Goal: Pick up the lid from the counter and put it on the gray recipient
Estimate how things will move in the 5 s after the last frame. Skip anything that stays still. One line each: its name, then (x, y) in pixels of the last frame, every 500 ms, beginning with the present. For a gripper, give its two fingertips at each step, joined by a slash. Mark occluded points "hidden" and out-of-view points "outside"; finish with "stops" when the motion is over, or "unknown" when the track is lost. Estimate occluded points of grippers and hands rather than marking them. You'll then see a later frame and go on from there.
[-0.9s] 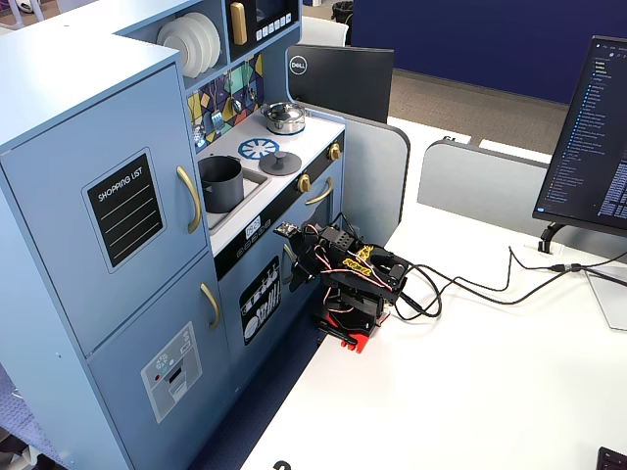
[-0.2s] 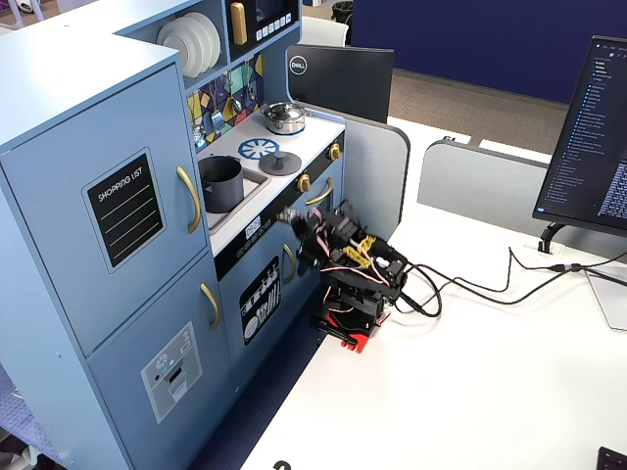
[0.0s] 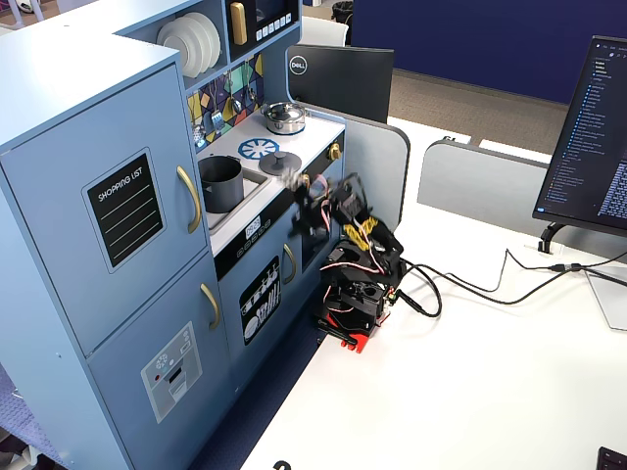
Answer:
gray lid: (280, 163) (280, 163) (280, 163) (280, 163) (280, 163) (279, 163) (274, 152) (240, 140) (222, 158) (218, 164) (218, 165)
black robot gripper: (289, 237)/(294, 234) (282, 173)/(287, 167) (275, 159)/(280, 155) (270, 161)/(284, 156) (267, 159)/(288, 154) (272, 158)/(283, 154) (267, 147)/(276, 143) (233, 138)/(240, 133) (215, 156)/(220, 150) (210, 161)/(215, 155) (210, 163)/(215, 157)

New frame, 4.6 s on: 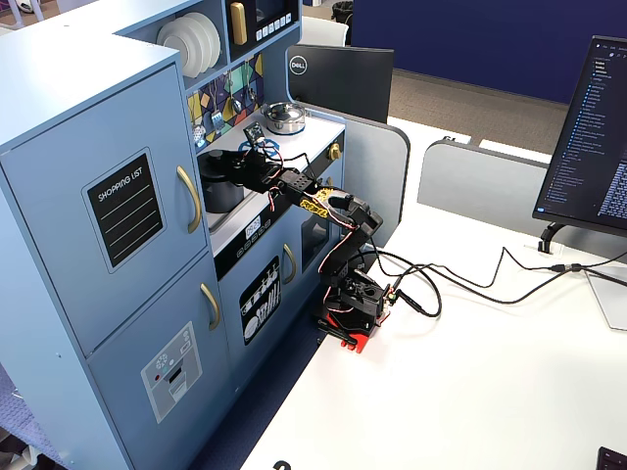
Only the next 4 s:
black robot gripper: (210, 162)/(215, 156) (210, 163)/(215, 157) (210, 165)/(215, 159) (208, 167)/(215, 159) (214, 177)/(231, 164) (240, 214)/(258, 202) (278, 266)/(286, 260) (292, 288)/(296, 284) (292, 290)/(296, 286)

